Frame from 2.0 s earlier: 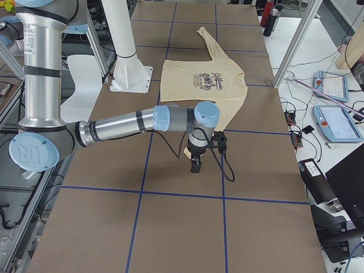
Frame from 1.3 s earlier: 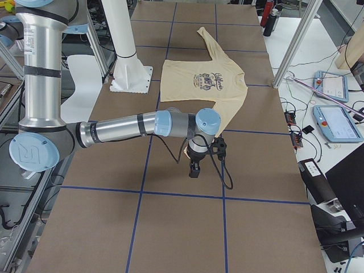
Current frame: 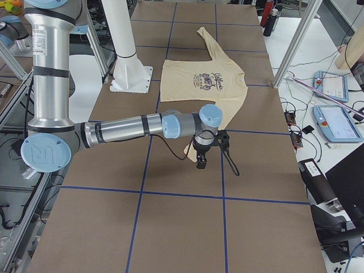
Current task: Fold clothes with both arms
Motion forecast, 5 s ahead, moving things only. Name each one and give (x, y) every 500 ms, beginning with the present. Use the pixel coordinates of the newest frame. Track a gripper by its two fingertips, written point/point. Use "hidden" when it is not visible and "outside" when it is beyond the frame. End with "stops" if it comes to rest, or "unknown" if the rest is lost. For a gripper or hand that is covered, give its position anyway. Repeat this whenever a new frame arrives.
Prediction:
robot's right gripper: (196, 150)/(199, 167) (204, 149)/(202, 165) (202, 149)/(200, 164) (199, 151)/(197, 165) (197, 153)/(195, 165) (196, 155)/(194, 166) (195, 159)/(194, 161) (194, 154)/(194, 154) (203, 127)/(203, 127) (217, 98)/(217, 98) (219, 81)/(219, 81)

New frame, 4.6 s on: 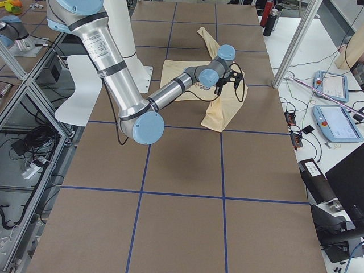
yellow long-sleeve shirt: (208, 84) (207, 82) (206, 81) (205, 79) stops
robot's left gripper: outside/(204, 0) outside/(204, 0) outside/(203, 0) outside/(203, 1) outside/(203, 1) outside/(204, 2) outside/(203, 2) outside/(205, 2) (207, 3)/(205, 6) (209, 11)/(206, 14) (208, 19)/(205, 23)
robot's right gripper: (218, 94)/(218, 94) (220, 78)/(220, 78) (222, 58)/(222, 58) (212, 46)/(212, 46) (202, 42)/(202, 42) (198, 41)/(198, 41) (195, 40)/(195, 43) (197, 33)/(196, 44) (200, 51)/(199, 63) (209, 72)/(206, 83) (211, 84)/(208, 96)

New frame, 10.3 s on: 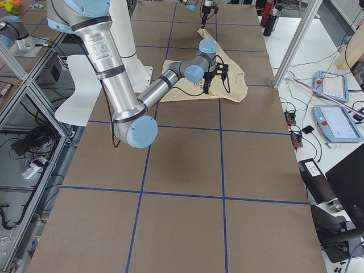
robot's left gripper: (203, 28)/(202, 29) (202, 28)/(202, 29) (203, 28)/(203, 28) (209, 23)/(209, 23) (211, 32)/(211, 32) (205, 47)/(205, 47) (204, 56)/(204, 56) (201, 64)/(201, 64) (195, 71)/(195, 71) (197, 76)/(197, 77) (198, 64)/(197, 67)
robot's right gripper: (210, 81)/(207, 93) (210, 81)/(207, 93) (210, 82)/(207, 94) (214, 84)/(211, 96) (220, 95)/(217, 107) (225, 105)/(222, 118) (226, 106)/(223, 119) (226, 106)/(223, 119) (226, 106)/(223, 119) (225, 105)/(222, 118) (217, 100)/(211, 111)

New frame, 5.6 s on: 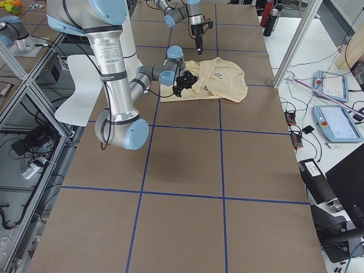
robot's left gripper: (201, 52)/(200, 55) (201, 52)/(200, 55) (201, 52)/(200, 55) (201, 53)/(200, 55) (201, 52)/(200, 55) (201, 52)/(200, 55) (201, 52)/(200, 55) (195, 49)/(195, 51) (176, 53)/(180, 55) (168, 54)/(171, 57) (167, 55)/(170, 59)
robot's right gripper: (191, 89)/(182, 97) (173, 93)/(164, 99) (169, 97)/(161, 101) (168, 98)/(160, 102) (166, 98)/(159, 102) (165, 99)/(159, 103) (162, 100)/(162, 100) (158, 98)/(158, 98) (153, 97)/(153, 97) stops

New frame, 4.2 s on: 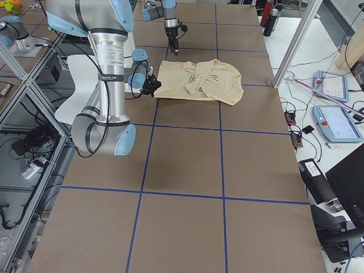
yellow long-sleeve shirt: (200, 81) (200, 81) (200, 81) (200, 81) (200, 81) (200, 81) (200, 81) (201, 80) (201, 80) (205, 80) (210, 80)
robot's left gripper: (173, 53)/(176, 56) (168, 54)/(170, 58) (166, 56)/(169, 61) (164, 59)/(167, 63) (163, 61)/(165, 63) (163, 61)/(164, 64) (163, 62)/(163, 62) (161, 55)/(161, 55) (167, 44)/(167, 44) (196, 44)/(196, 44) (210, 45)/(210, 45)
robot's right gripper: (153, 96)/(153, 96) (153, 96)/(153, 96) (153, 96)/(153, 96) (153, 97)/(153, 97) (153, 97)/(153, 97) (153, 97)/(153, 97) (153, 97)/(153, 97) (152, 93)/(152, 93) (158, 86)/(158, 86) (190, 86)/(190, 86) (214, 85)/(214, 85)

